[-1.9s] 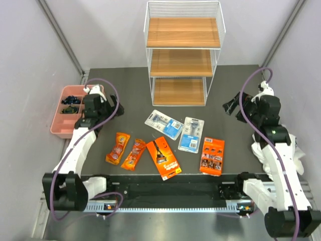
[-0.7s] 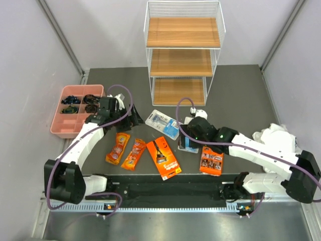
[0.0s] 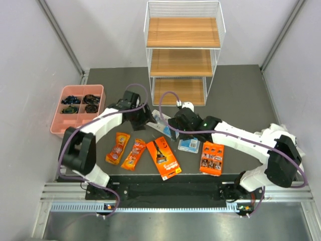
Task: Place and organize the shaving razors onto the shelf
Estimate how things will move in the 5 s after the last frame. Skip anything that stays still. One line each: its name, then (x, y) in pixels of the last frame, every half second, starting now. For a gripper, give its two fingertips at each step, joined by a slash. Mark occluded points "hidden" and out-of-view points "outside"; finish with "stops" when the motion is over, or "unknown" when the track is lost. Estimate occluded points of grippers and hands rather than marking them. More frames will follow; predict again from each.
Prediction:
blue razor blister pack: (165, 125) (165, 125) (165, 125) (165, 125) (165, 125) (166, 124) (167, 125) (167, 126) (162, 122) (153, 117) (155, 121)
robot's left gripper: (145, 128)/(156, 122) (154, 126)/(163, 120) (162, 126)/(168, 122) (162, 125)/(169, 119) (159, 123)/(165, 119) (164, 120)/(165, 120) (165, 120)/(166, 120) (164, 122)/(165, 122) (158, 118)/(159, 118) (148, 113)/(149, 113) (152, 117)/(153, 117)
robot's right gripper: (172, 137)/(189, 133) (178, 136)/(196, 134) (182, 140)/(199, 138) (184, 142)/(201, 140) (184, 144)/(201, 142) (184, 145)/(201, 144) (184, 146)/(201, 146) (183, 147)/(200, 146) (181, 146)/(197, 145) (176, 144)/(191, 142) (167, 141)/(181, 139)

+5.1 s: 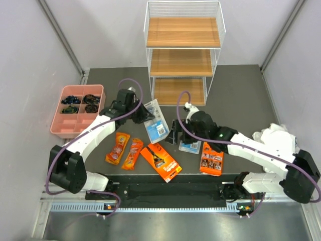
blue razor blister pack: (155, 122) (156, 122) (156, 123) (156, 123) (156, 126) (158, 126) (160, 116) (160, 108) (159, 94) (160, 71) (163, 45)
robot's left gripper: (152, 117)/(153, 117) (154, 118)/(154, 117) (154, 119)/(155, 118) (154, 119)/(155, 118) (139, 116)/(152, 110) (120, 120)/(137, 115) (120, 120)/(137, 115) (121, 120)/(138, 116) (122, 121)/(139, 117) (123, 123)/(140, 118) (123, 125)/(140, 121)
robot's right gripper: (166, 140)/(179, 138) (156, 133)/(168, 133) (160, 134)/(163, 134) (162, 134)/(162, 134) (161, 136)/(162, 136) (164, 137)/(164, 137) (168, 129)/(168, 129) (168, 126)/(169, 126) (167, 110)/(168, 110) (168, 90)/(169, 90) (173, 64)/(174, 64)

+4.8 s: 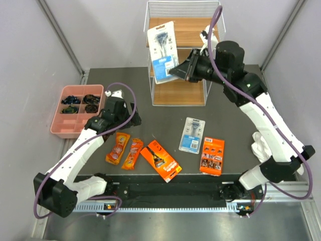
blue razor blister pack: (164, 52) (163, 34) (169, 21) (168, 20) (166, 25) (165, 30) (165, 34) (169, 35) (173, 36) stops
robot's left gripper: (123, 124)/(140, 120) (124, 126)/(141, 122) (125, 127)/(141, 124) (125, 128)/(142, 125) (126, 129)/(142, 125) (126, 129)/(142, 125) (126, 129)/(142, 125) (126, 128)/(143, 125) (126, 128)/(143, 124) (150, 86)/(153, 85) (174, 64)/(174, 64)
robot's right gripper: (171, 72)/(172, 72) (170, 52)/(170, 52) (173, 39)/(173, 39) (172, 38)/(172, 38) (168, 42)/(169, 42) (168, 41)/(169, 43) (167, 39)/(171, 45) (169, 33)/(179, 44) (171, 35)/(183, 45) (169, 37)/(182, 47) (166, 47)/(180, 56)

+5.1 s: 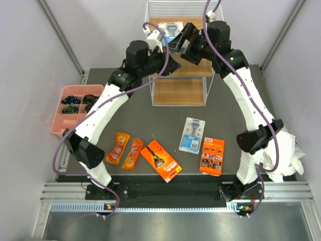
robot's left gripper: (179, 65)/(179, 65) (173, 58)/(173, 58) (174, 55)/(174, 55) (159, 80)/(168, 80) (151, 109)/(166, 109) (149, 117)/(164, 117) (150, 123)/(165, 123) (154, 125)/(169, 125) (154, 127)/(168, 127) (153, 128)/(167, 128) (154, 132)/(167, 131)
robot's right gripper: (166, 47)/(180, 56) (167, 49)/(180, 58) (174, 48)/(188, 57) (179, 69)/(194, 76) (182, 108)/(198, 113) (188, 118)/(204, 124) (187, 124)/(203, 129) (188, 129)/(197, 131) (190, 132)/(196, 134) (193, 133)/(193, 133) (188, 129)/(189, 129)

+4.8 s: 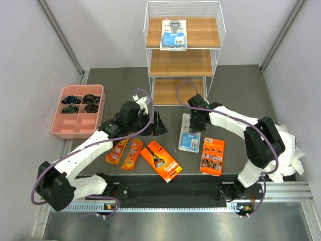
blue razor blister pack: (191, 133) (180, 135) (173, 136) (171, 137) (171, 138) (172, 137) (173, 133) (173, 131) (174, 131) (175, 133) (177, 135)
robot's left gripper: (153, 131)/(167, 130) (155, 131)/(168, 130) (161, 130)/(169, 129) (168, 129)/(169, 129) (167, 129)/(168, 129) (168, 130)/(169, 130) (168, 125)/(168, 124) (168, 123)/(169, 123) (169, 124)/(169, 123) (168, 125)/(169, 123) (155, 128)/(164, 121)
robot's right gripper: (192, 131)/(192, 131) (180, 130)/(180, 130) (173, 135)/(174, 135) (170, 136)/(176, 136) (172, 136)/(188, 136) (178, 141)/(193, 143) (182, 145)/(196, 149) (182, 144)/(191, 149) (180, 144)/(182, 145) (181, 144)/(182, 145) (183, 147)/(184, 147)

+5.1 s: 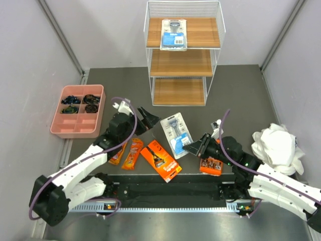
blue razor blister pack: (177, 136) (176, 132) (171, 116) (156, 89) (159, 56) (182, 37) (193, 30) (195, 31) (198, 31) (198, 33) (197, 36)
robot's left gripper: (150, 124)/(160, 118) (124, 132)/(140, 125) (122, 135)/(138, 128) (122, 136)/(138, 129) (123, 137)/(139, 130) (125, 137)/(142, 132) (127, 137)/(144, 132) (129, 138)/(145, 133) (131, 139)/(147, 135) stops
robot's right gripper: (184, 147)/(184, 148) (184, 146)/(185, 146) (180, 133)/(181, 133) (165, 104)/(166, 103) (169, 69)/(171, 69) (192, 49)/(193, 50) (194, 46)/(195, 47) (195, 46)/(196, 47) (200, 43)/(201, 44) (198, 43)/(199, 45) (196, 39)/(200, 48)

